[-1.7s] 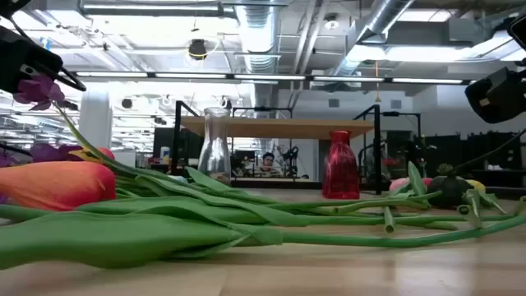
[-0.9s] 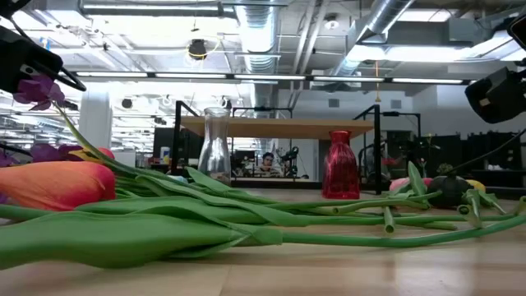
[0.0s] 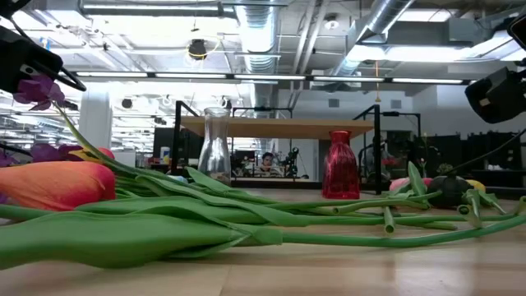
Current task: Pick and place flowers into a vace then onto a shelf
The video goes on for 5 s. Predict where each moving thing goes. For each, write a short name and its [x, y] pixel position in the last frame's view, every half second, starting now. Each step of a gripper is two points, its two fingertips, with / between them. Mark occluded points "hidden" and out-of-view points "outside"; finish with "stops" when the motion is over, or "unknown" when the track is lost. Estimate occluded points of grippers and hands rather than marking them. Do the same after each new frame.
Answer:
robot's right gripper: outside/[491, 99] outside/[491, 99] outside/[491, 99] outside/[491, 99] outside/[491, 99] outside/[491, 99] [498, 82]/[458, 102] [459, 45]/[434, 73] [414, 56]/[418, 75] [417, 37]/[403, 58] [383, 32]/[366, 43]

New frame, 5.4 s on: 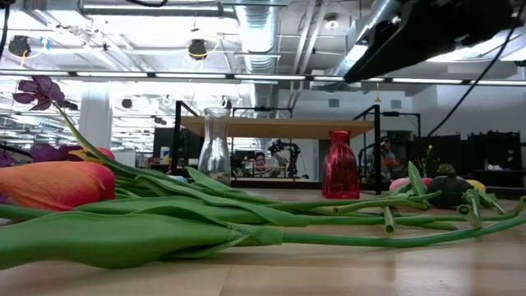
robot's right gripper: [357, 79]/[343, 83] [333, 100]/[323, 105] [286, 96]/[287, 107] [250, 84]/[240, 103] [302, 117]/[262, 134] [319, 137]/[281, 150] [323, 100]/[290, 121] [307, 171]/[285, 177] [296, 180]/[276, 183] [278, 245]/[264, 235] [267, 239]/[260, 235]

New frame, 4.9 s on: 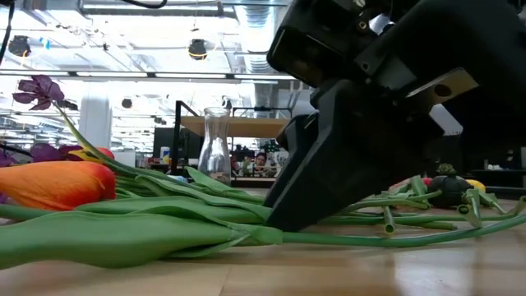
orange tulip: [189, 202] [185, 199] [260, 129] [335, 59] [394, 2] hidden hidden hidden [384, 2] [367, 11] [322, 24]
robot's right gripper: [272, 242]/[263, 236] [265, 221]/[264, 221] [218, 87]/[217, 88] outside outside outside outside outside outside outside outside

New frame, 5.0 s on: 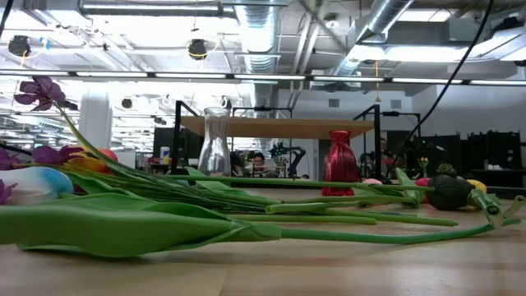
orange tulip: [322, 24] [253, 16] [215, 39] [219, 54] [208, 52] [204, 53] [204, 53] [204, 53] [205, 54] [205, 54] [215, 61]
robot's left gripper: outside outside outside outside outside outside outside outside [204, 2]/[205, 2] stops
robot's right gripper: outside outside/[275, 31] outside/[300, 36] stops

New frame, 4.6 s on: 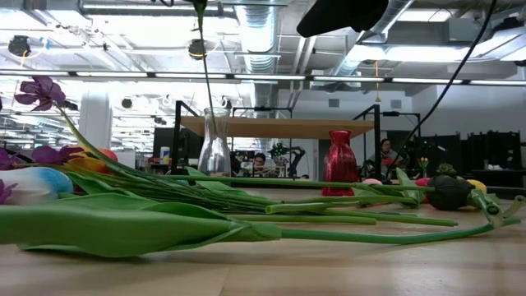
orange tulip: [205, 54] [218, 62] [232, 71] stops
robot's left gripper: [205, 3]/[206, 2] [205, 7]/[208, 3] [202, 21]/[206, 19] [183, 40]/[184, 35] outside outside outside outside outside outside outside
robot's right gripper: outside/[301, 33] outside/[301, 33] outside/[304, 36] [340, 18]/[323, 57] outside/[351, 29] [328, 104]/[298, 125] [311, 184]/[275, 186] [336, 157]/[275, 171] [336, 166]/[281, 176] [319, 145]/[275, 168] [344, 173]/[294, 185]

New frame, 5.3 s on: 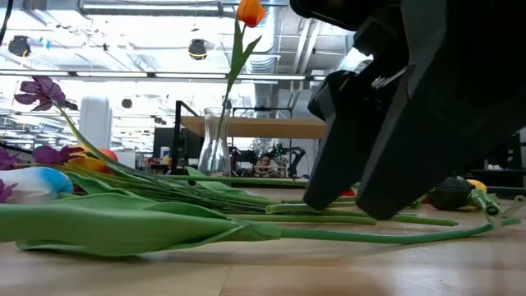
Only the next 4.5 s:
red tulip: [196, 230] [196, 230] [196, 230] [196, 230] [189, 225] [240, 68] [344, 16] [331, 21] [258, 30] [297, 17]
robot's right gripper: [360, 208]/[311, 204] [388, 236]/[334, 221] outside/[334, 274] [338, 275]/[327, 266] [322, 249]/[321, 249] [255, 78]/[255, 78] outside outside [241, 39]/[241, 39] outside

